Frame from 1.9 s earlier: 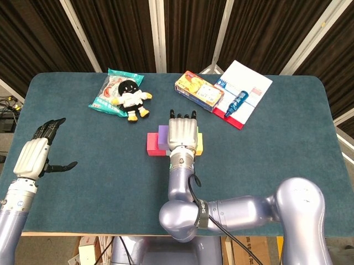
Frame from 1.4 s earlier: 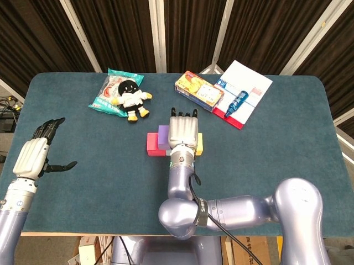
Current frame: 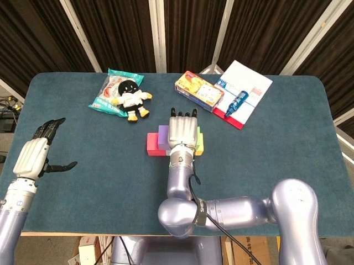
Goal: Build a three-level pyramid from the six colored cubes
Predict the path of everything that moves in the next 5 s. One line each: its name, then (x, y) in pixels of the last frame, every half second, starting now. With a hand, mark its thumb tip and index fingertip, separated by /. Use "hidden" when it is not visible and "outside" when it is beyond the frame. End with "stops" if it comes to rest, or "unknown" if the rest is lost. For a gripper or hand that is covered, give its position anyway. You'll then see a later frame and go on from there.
left robot hand: (77, 162)/(65, 118) (77, 162)/(65, 118) (76, 162)/(64, 118) (76, 162)/(64, 117) (75, 161)/(63, 117) (75, 161)/(62, 116) (75, 161)/(61, 116) (74, 160)/(60, 115) stops
right robot hand: (179, 139)/(173, 108) (177, 140)/(171, 109) (176, 141)/(169, 110) (176, 141)/(169, 110) (175, 143)/(169, 112) (173, 145)/(166, 114) (172, 146)/(163, 113) (170, 150)/(160, 116) (169, 151)/(157, 117) (166, 148)/(155, 113) (167, 146)/(156, 111)

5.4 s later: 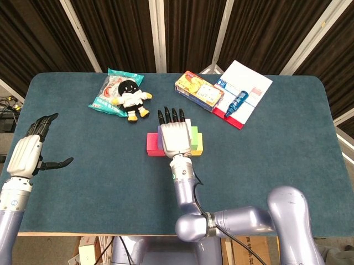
right robot hand: (169, 145)/(159, 110) (168, 146)/(158, 110) (172, 147)/(162, 112) (177, 147)/(168, 112) (176, 146)/(167, 111) (176, 146)/(166, 110) (175, 146)/(165, 110) (174, 149)/(164, 112) (189, 148)/(183, 112) (216, 146)/(216, 111) (248, 157)/(253, 123)

